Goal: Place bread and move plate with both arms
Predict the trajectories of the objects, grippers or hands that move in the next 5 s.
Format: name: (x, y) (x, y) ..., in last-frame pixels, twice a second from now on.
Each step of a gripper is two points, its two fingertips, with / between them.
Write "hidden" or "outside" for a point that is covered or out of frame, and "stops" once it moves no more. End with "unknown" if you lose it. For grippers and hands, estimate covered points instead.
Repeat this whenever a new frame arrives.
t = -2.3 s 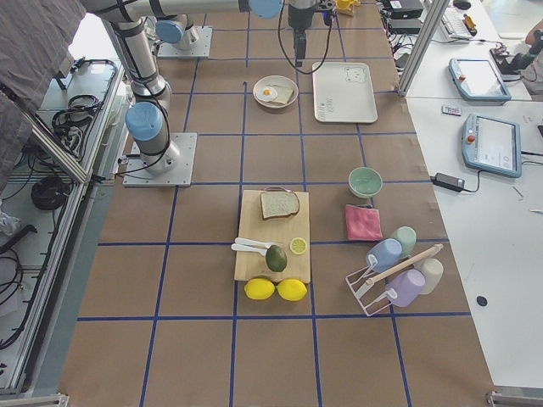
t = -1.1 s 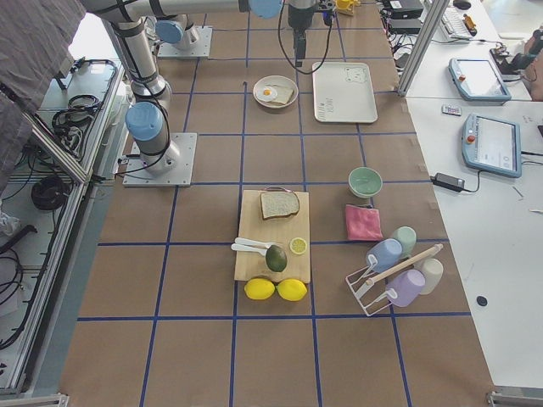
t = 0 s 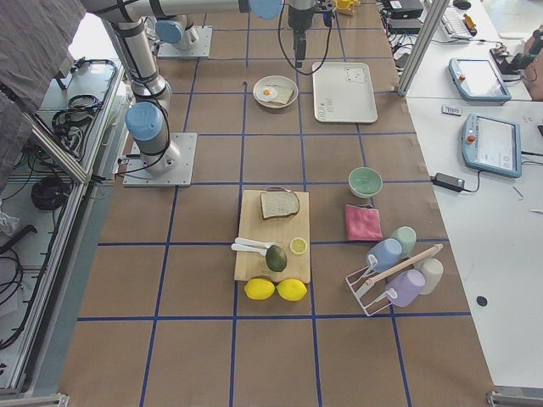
robot's right gripper: (297, 50)/(298, 67) (297, 50)/(299, 67) (297, 50)/(299, 67) (298, 55)/(299, 72) (301, 72)/(299, 92) (303, 96)/(298, 117) (306, 121)/(302, 144) (307, 154)/(305, 177) (298, 176)/(299, 199) (292, 192)/(294, 213) (290, 196)/(292, 215)

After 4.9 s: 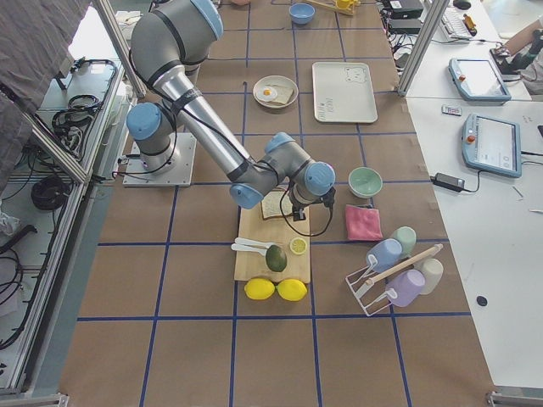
bread slice with brown crust: (279, 204) (279, 203) (278, 203) (277, 202) (277, 201) (280, 197) (282, 194) (286, 185) (296, 145) (292, 119) (282, 98)
robot's right gripper: (290, 195)/(293, 215) (288, 198)/(290, 215) (286, 201)/(288, 217) (283, 209)/(284, 214) (284, 210)/(284, 212) (286, 210)/(286, 211) (288, 206)/(288, 207) (294, 189)/(295, 190) (305, 148)/(305, 149) (302, 100)/(302, 100) (288, 77)/(289, 77)

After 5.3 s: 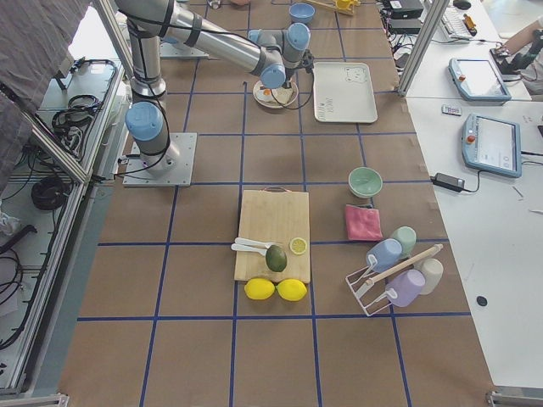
robot's left gripper: outside outside outside outside outside outside (283, 22)/(291, 34) (281, 45)/(288, 57) (275, 59)/(277, 71) (272, 65)/(273, 75) (272, 70)/(272, 74)
robot's right gripper: (280, 83)/(280, 84) (282, 86)/(282, 87) (296, 64)/(302, 77) (303, 44)/(311, 60) (299, 35)/(306, 50) stops

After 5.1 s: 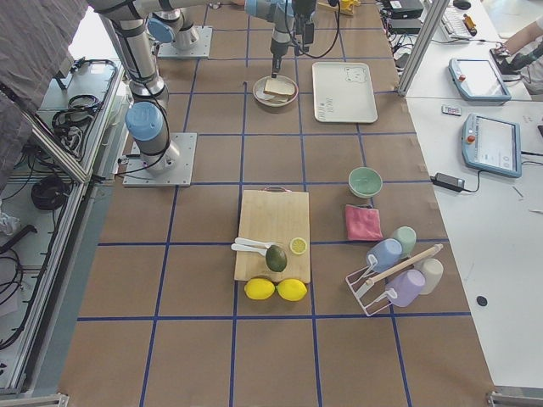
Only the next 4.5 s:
bread slice with brown crust: (279, 86) (291, 81) (303, 76) (315, 74) (327, 77) (339, 80) (344, 81) stops
cream plate with food: (276, 91) (287, 85) (299, 80) (311, 78) (323, 81) (336, 84) (341, 86) stops
robot's left gripper: (272, 72)/(272, 73) (276, 71)/(276, 71) (289, 60)/(289, 60) (307, 51)/(307, 51) (326, 57)/(326, 57) (331, 65)/(331, 65) (328, 52)/(332, 57) (305, 8)/(310, 17) outside outside

